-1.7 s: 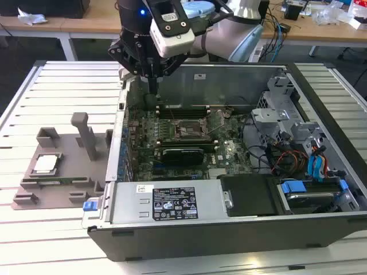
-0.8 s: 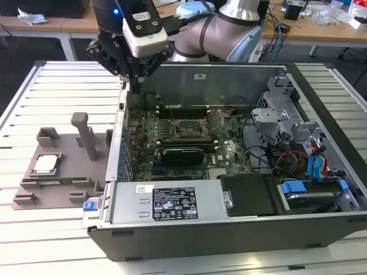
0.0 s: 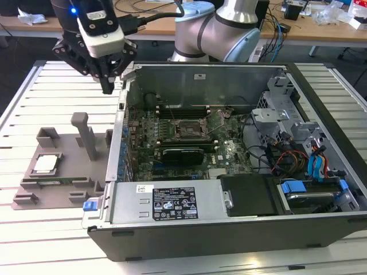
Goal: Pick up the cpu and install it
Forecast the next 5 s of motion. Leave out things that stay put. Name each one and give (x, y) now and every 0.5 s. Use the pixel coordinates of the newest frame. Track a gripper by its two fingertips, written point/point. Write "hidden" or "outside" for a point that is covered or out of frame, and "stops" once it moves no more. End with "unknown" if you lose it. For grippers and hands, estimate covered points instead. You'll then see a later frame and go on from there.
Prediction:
gripper: (111, 93)/(111, 93) (103, 93)/(103, 93) (93, 93)/(93, 93) (84, 93)/(83, 93) (72, 93)/(71, 93) (64, 94)/(64, 94) (53, 94)/(52, 94) (45, 94)/(44, 94) (37, 94)/(36, 94) (31, 94)/(31, 94) (22, 94)/(21, 94)

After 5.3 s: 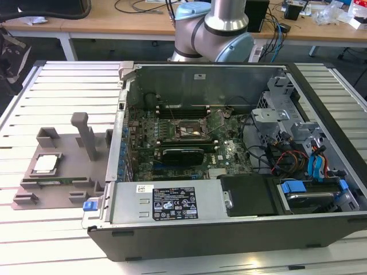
gripper: (19, 94)/(18, 94) (12, 95)/(12, 95) (7, 95)/(7, 95) (7, 95)/(7, 95) (7, 95)/(7, 95) (7, 96)/(7, 95) (13, 96)/(2, 95) (22, 94)/outside (20, 97)/outside stops

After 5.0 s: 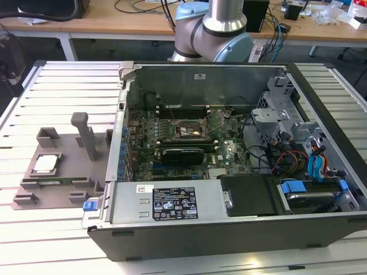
gripper: (21, 96)/outside (22, 98)/outside (23, 99)/outside (24, 101)/outside (25, 102)/outside (26, 104)/outside (27, 105)/outside (27, 106)/outside (28, 108)/outside stops

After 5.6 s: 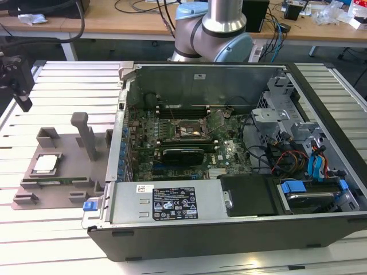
gripper: (30, 111)/outside (31, 112)/(1, 113) (32, 114)/(2, 114) (33, 115)/(3, 116) (34, 116)/(4, 117) (34, 118)/(5, 119) (35, 119)/(6, 120) (36, 120)/(7, 121) (37, 121)/(7, 122) stops

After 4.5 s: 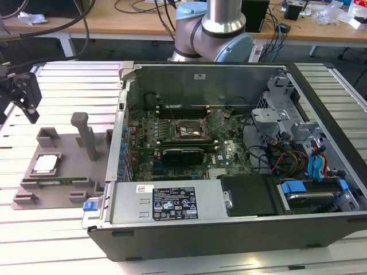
gripper: (37, 122)/(8, 123) (38, 123)/(9, 124) (39, 125)/(10, 126) (39, 126)/(11, 127) (40, 127)/(12, 128) (41, 128)/(12, 129) (41, 129)/(13, 130) (42, 130)/(14, 131) (42, 131)/(15, 132) stops

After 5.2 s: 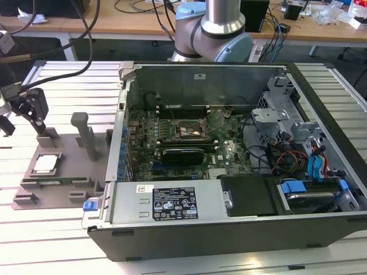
gripper: (44, 133)/(17, 134) (45, 134)/(17, 135) (45, 135)/(18, 136) (46, 136)/(19, 137) (47, 137)/(20, 138) (47, 139)/(21, 140) (47, 141)/(21, 142) (48, 142)/(22, 143) (50, 144)/(24, 146) (50, 146)/(25, 147) (51, 147)/(25, 148)

